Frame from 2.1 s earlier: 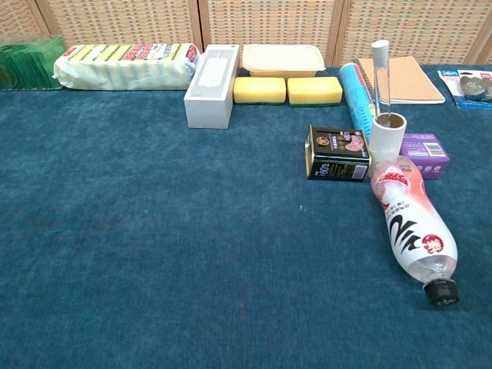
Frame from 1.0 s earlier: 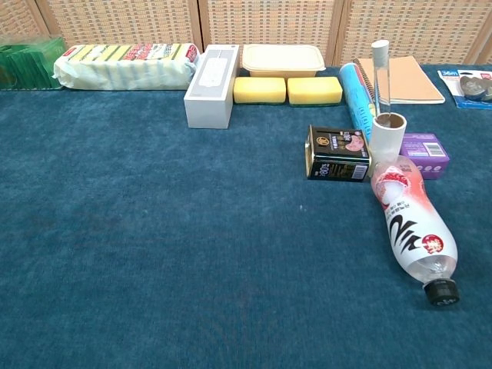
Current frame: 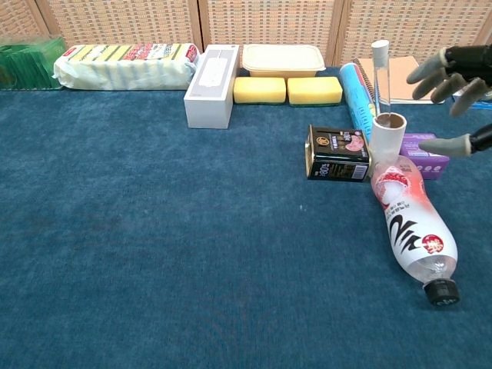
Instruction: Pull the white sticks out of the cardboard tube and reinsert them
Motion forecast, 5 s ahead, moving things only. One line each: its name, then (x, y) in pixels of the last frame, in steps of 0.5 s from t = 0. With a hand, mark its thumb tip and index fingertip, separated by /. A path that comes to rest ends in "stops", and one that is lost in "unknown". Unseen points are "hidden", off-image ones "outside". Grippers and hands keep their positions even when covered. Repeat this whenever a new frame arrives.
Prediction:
right robot hand: (421, 145)/(408, 80) (394, 139)/(384, 77) (406, 124)/(397, 65) (396, 125)/(387, 69) (391, 118)/(384, 64) (384, 119)/(380, 65) (369, 124)/(369, 71) (366, 118)/(367, 78) (370, 121)/(367, 87) (368, 119)/(367, 91) (365, 118)/(369, 95)

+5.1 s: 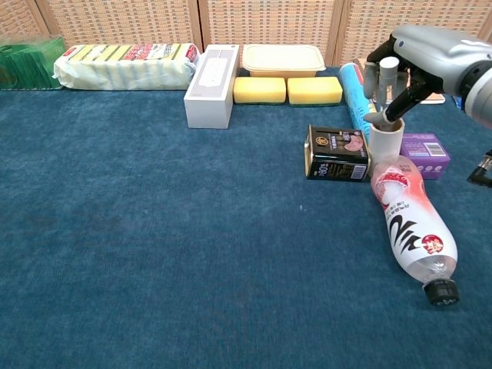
glass test tube with white stopper: (385, 113) (391, 117) (389, 114) (385, 109) (381, 102) (379, 89) (378, 73) (383, 59) (404, 58) (420, 50) (447, 52)
right robot hand: (364, 118)/(369, 95) (366, 116)/(370, 97) (361, 107)/(373, 94) (353, 99)/(370, 87) (345, 89)/(364, 79) (338, 71)/(359, 60) (334, 43)/(357, 32) (333, 18)/(358, 7) outside outside (404, 0)/(434, 0)

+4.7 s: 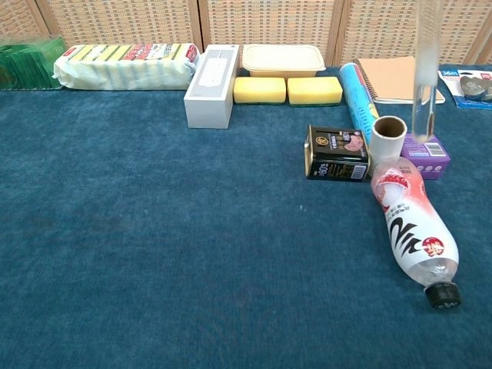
glass test tube with white stopper: (427, 42) (460, 59) (490, 62) (488, 57) (485, 45) (466, 50) (443, 36) (425, 17) (421, 45) (381, 46) (365, 37)
right robot hand: outside (404, 0)/(434, 0) (435, 2)/(469, 0) (423, 2)/(457, 0) outside (392, 0)/(425, 0) outside outside outside outside outside

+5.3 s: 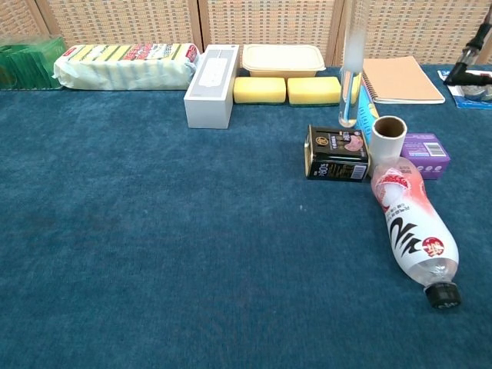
glass test tube with white stopper: (356, 32) (351, 12) (354, 8) (375, 3) (395, 5) (399, 13) (416, 21) (424, 32) (421, 40) (418, 45) (416, 51)

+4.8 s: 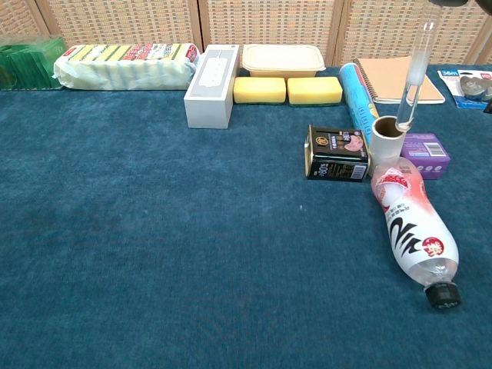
glass test tube with white stopper: (421, 49) (408, 53) (399, 56) (398, 56) (397, 52) (404, 54) (408, 64) (410, 67) (413, 70) (412, 78) (406, 91)
right robot hand: (396, 0)/(423, 0) (381, 0)/(407, 0) (369, 0)/(396, 0) (369, 0)/(396, 0) (367, 0)/(394, 0) (372, 0)/(399, 0) (375, 0)/(402, 0) (376, 1)/(403, 0) (377, 6)/(406, 3) (375, 23)/(405, 18) (374, 39)/(404, 33)
left robot hand: outside outside outside outside (0, 171)/(2, 155) (15, 171)/(12, 155) (18, 168)/(15, 152) (14, 168)/(10, 152) (13, 169)/(9, 153) (14, 170)/(10, 154) (16, 171)/(12, 155)

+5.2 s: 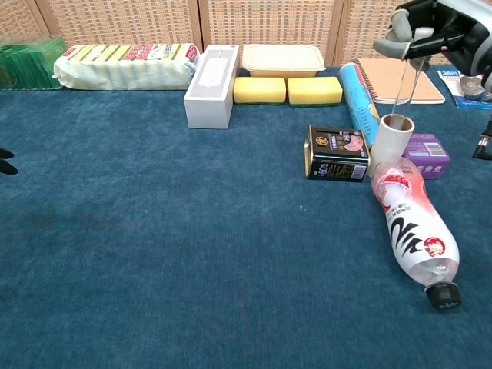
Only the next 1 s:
right robot hand: (374, 45)/(404, 38) (375, 50)/(403, 44) (382, 35)/(375, 32)

